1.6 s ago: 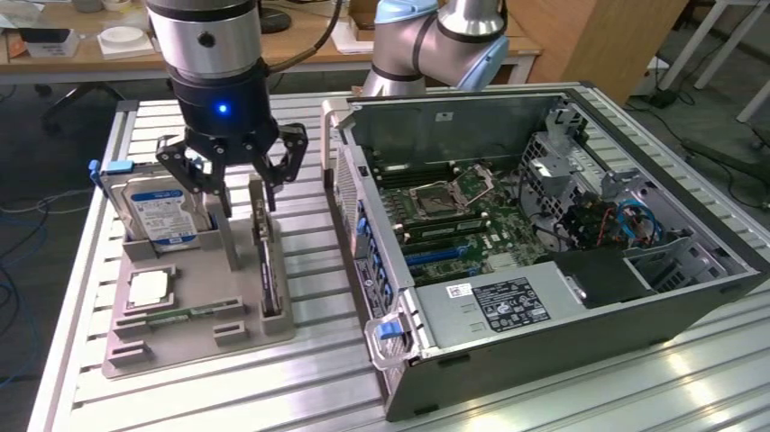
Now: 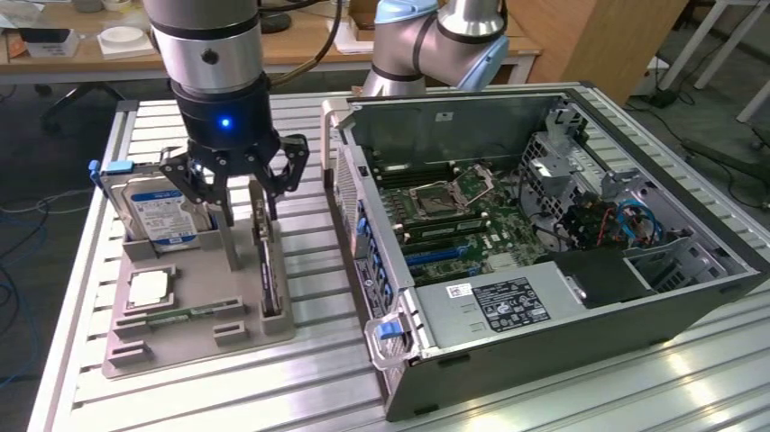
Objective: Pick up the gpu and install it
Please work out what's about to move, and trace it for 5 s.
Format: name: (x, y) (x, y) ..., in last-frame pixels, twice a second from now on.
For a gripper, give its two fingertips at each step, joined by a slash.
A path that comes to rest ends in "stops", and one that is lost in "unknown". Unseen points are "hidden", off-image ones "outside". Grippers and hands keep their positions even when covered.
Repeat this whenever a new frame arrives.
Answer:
gripper: (272, 219)/(233, 225) (273, 221)/(234, 227) (273, 223)/(234, 229) (274, 226)/(235, 232) (274, 229)/(235, 235) (274, 231)/(236, 237) (275, 233)/(236, 239) (276, 234)/(237, 240) stops

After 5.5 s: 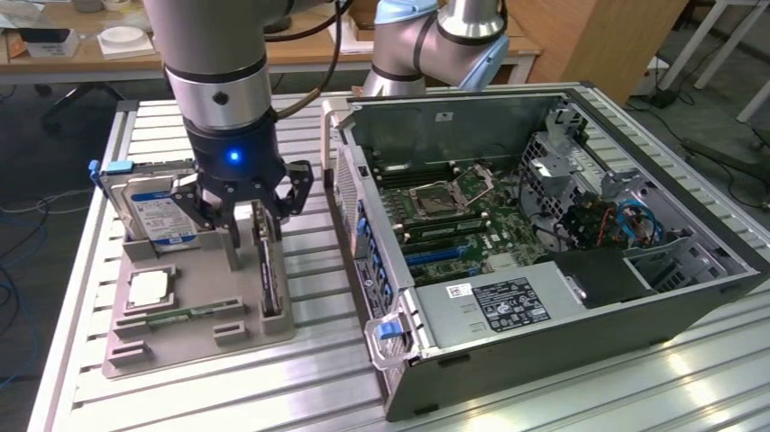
gripper: (277, 240)/(240, 246) (278, 241)/(240, 247) (278, 243)/(241, 249) (278, 245)/(241, 251) (279, 247)/(242, 253) (279, 249)/(242, 255) (279, 251)/(243, 257) stops

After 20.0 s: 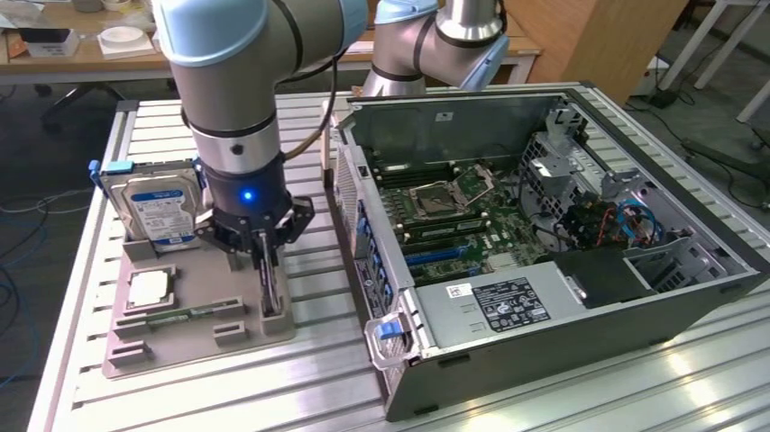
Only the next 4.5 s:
graphics card: (266, 257) (265, 254) (264, 251) (264, 248) (262, 241) (260, 230) (258, 219) (256, 208) (255, 201) (255, 197)
gripper: (274, 265)/(260, 267) (273, 263)/(260, 265) (273, 261)/(259, 263) (273, 258)/(259, 260) (271, 250)/(257, 252) (269, 238)/(255, 241) (267, 226)/(252, 229) (266, 215)/(250, 217) (264, 208)/(249, 210) (263, 200)/(247, 202)

